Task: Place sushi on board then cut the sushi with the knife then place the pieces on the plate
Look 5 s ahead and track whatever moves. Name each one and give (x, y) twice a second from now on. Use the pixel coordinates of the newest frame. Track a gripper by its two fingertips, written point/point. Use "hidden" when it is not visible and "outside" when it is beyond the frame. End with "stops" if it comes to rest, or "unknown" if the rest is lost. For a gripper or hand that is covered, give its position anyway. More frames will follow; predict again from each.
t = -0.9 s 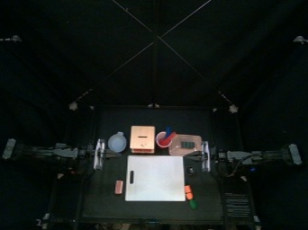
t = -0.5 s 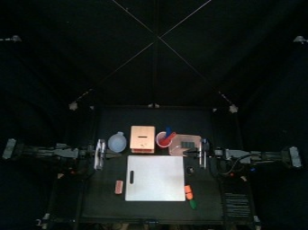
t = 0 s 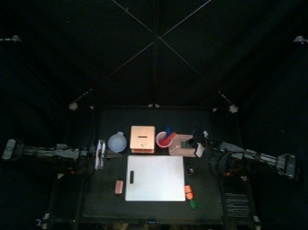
dark green sushi roll: (188, 145) (188, 145) (188, 145) (187, 145) (185, 145) (181, 148) (174, 158) (167, 168) (163, 171) (159, 174) (158, 174)
robot's right gripper: (188, 143)/(188, 143) (188, 149)/(192, 140) (189, 150)/(193, 141) (188, 151)/(192, 142) (187, 150)/(190, 143) (181, 152)/(185, 145) (175, 163)/(177, 155) (169, 172)/(171, 166) (164, 177)/(167, 171) (160, 178)/(165, 173) (157, 177)/(163, 173)

